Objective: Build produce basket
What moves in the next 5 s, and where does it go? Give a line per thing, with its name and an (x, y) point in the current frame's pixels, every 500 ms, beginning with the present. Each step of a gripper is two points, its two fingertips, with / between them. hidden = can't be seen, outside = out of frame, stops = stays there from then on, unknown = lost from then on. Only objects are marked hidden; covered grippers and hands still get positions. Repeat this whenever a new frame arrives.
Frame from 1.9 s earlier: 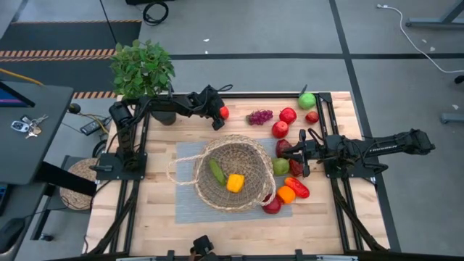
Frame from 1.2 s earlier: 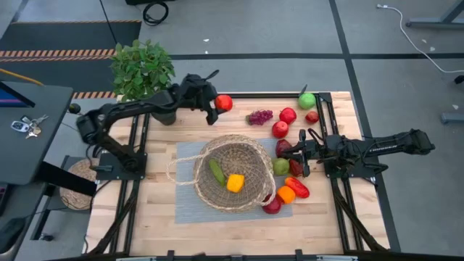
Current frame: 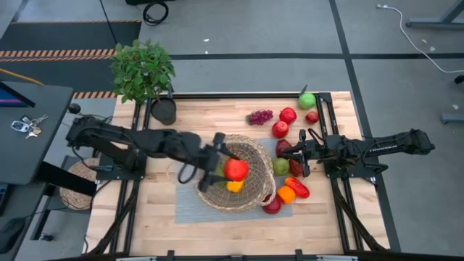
red tomato: (236, 169) (240, 166) (241, 165) (242, 166) (243, 166) (242, 163) (242, 163) (243, 163) (247, 160) (245, 157) (242, 155)
robot's left gripper: (239, 159)/(234, 178) (245, 161)/(236, 170) (247, 162)/(236, 166) (247, 161)/(237, 166) (246, 159)/(236, 166) (246, 158)/(236, 168) (246, 158)/(236, 168) (246, 158)/(236, 168) (247, 151)/(237, 162) (235, 124)/(236, 146) (199, 104)/(203, 128)

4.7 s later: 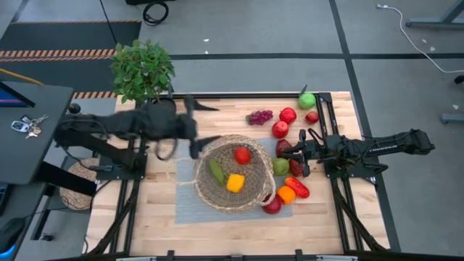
robot's left gripper: (219, 110)/(222, 135) (191, 106)/(196, 128) (182, 117)/(185, 136) (180, 125)/(183, 141) (182, 132)/(184, 148) (185, 138)/(186, 154) stops
robot's right gripper: (281, 155)/(281, 152) (281, 155)/(281, 152) (281, 155)/(281, 152) (281, 155)/(281, 152) (281, 155)/(281, 152) (282, 153)/(281, 150) (282, 154)/(282, 152) (286, 169)/(286, 168) (294, 185)/(294, 182) (302, 201)/(302, 199) (301, 196)/(301, 191)

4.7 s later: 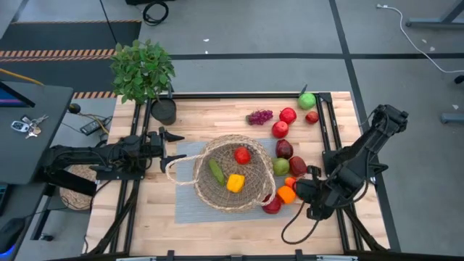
red-yellow mango: (297, 188) (297, 188) (297, 188) (297, 188) (297, 186) (297, 173) (291, 149) (282, 160) (254, 159) (231, 162) (219, 168)
robot's right gripper: (300, 198)/(300, 195) (302, 197)/(303, 187) (302, 198)/(305, 181) (299, 197)/(303, 182) (299, 193)/(302, 182) (298, 180)/(302, 168) (288, 160)/(293, 145) (280, 174)/(278, 155) (255, 174)/(250, 156) (235, 176)/(228, 160) (224, 180)/(218, 163)

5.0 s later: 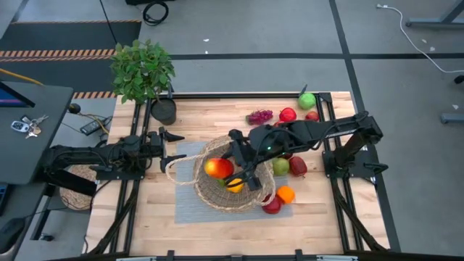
red-yellow mango: (219, 168) (224, 171) (223, 151) (224, 151) (225, 152) (221, 165) (220, 156) (219, 158) (219, 161) (217, 166) (219, 176)
robot's right gripper: (224, 180)/(218, 163) (229, 178)/(221, 163) (228, 149)/(220, 142) (223, 138)/(215, 134) (229, 144)/(219, 150) (226, 167)/(217, 155) (221, 171)/(223, 156) (225, 180)/(228, 169) (222, 175)/(221, 160) (221, 177)/(220, 161) (225, 186)/(223, 170)

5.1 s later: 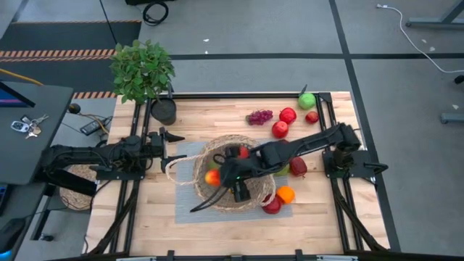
robot's right gripper: (225, 186)/(222, 171) (228, 186)/(223, 172) (229, 186)/(224, 173) (229, 184)/(223, 168) (230, 172)/(226, 151) (258, 135)/(263, 114) (280, 145)/(288, 129) (291, 163)/(302, 151) (290, 166)/(302, 157) (293, 170)/(305, 162) (294, 171)/(305, 163)

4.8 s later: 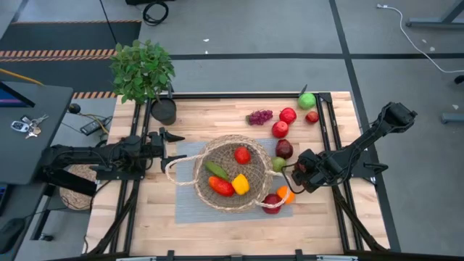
dark red bell pepper: (302, 168) (300, 158) (297, 143) (264, 175) (249, 185) (256, 171) stops
yellow bell pepper: (241, 184) (241, 184) (241, 184) (240, 183) (235, 174) (228, 163) stops
dark red apple: (272, 204) (272, 204) (272, 204) (272, 204) (272, 204) (272, 204) (272, 204) (272, 204) (270, 204) (265, 209) (262, 212)
robot's right gripper: (294, 171)/(305, 162) (293, 171)/(303, 162) (287, 148)/(297, 136) (266, 153)/(269, 131) (232, 166)/(237, 144) (225, 181)/(226, 161) (265, 159)/(271, 140) (285, 190)/(288, 173) (279, 204)/(281, 187) (280, 197)/(284, 181) (281, 195)/(284, 182)

